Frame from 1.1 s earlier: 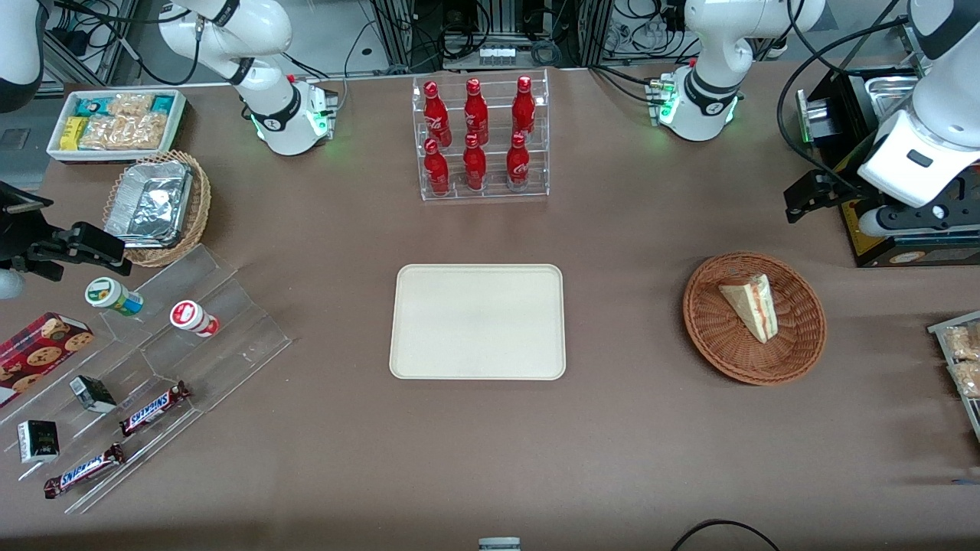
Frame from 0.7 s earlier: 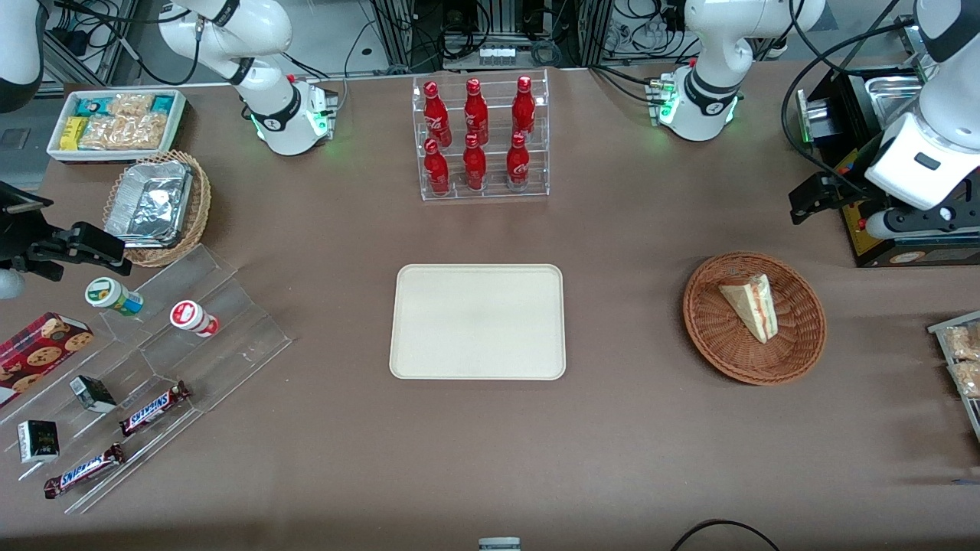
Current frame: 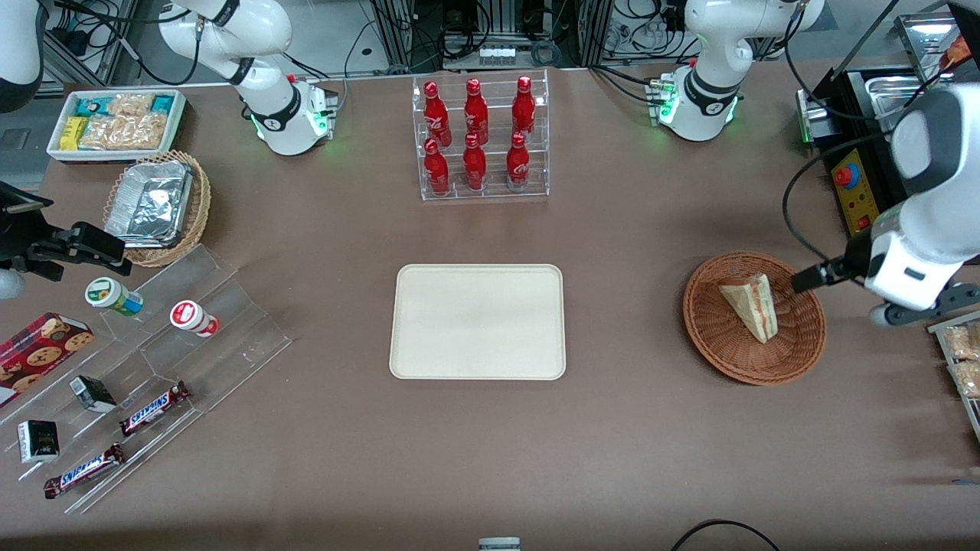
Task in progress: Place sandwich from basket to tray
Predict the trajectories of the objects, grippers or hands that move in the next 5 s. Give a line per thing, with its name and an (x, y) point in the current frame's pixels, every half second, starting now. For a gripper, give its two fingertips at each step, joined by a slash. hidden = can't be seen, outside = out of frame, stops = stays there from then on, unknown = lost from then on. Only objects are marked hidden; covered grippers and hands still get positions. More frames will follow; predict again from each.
triangular sandwich: (752, 306) (752, 306) (752, 306) (752, 306) (736, 312) (706, 322) (591, 334) (560, 343) (531, 327) stops
gripper: (797, 288)/(846, 272) (763, 312)/(798, 289) (747, 304)/(777, 280) (733, 305)/(761, 282) (748, 297)/(762, 285) (695, 316)/(708, 301) (578, 332)/(589, 315) (548, 321)/(563, 314) (523, 302)/(537, 299) (533, 310)/(548, 307) (528, 313)/(551, 309)

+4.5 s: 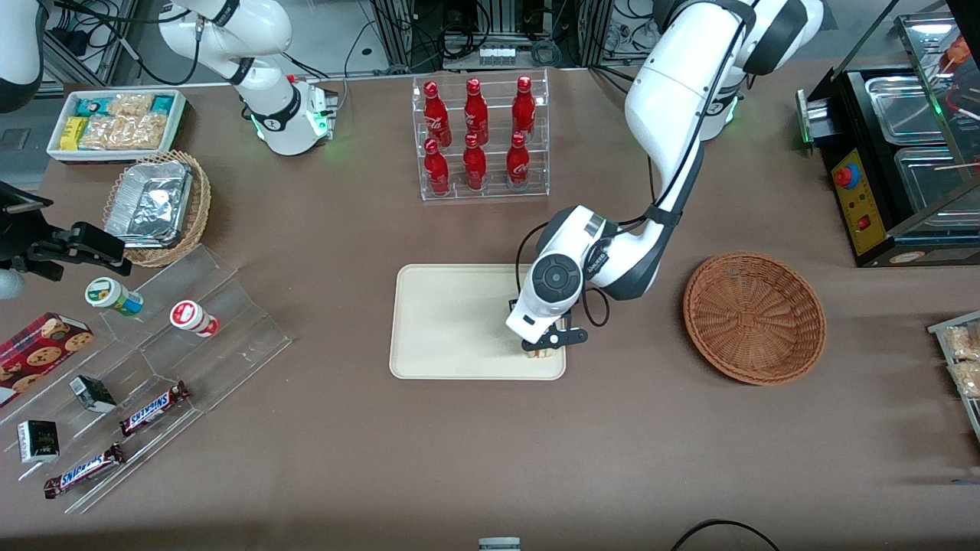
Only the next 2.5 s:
gripper: (533, 310)/(548, 307) (527, 313)/(551, 309) (538, 317)/(583, 307) (677, 316)/(726, 298) (759, 274)/(814, 261) (806, 216)/(868, 211)

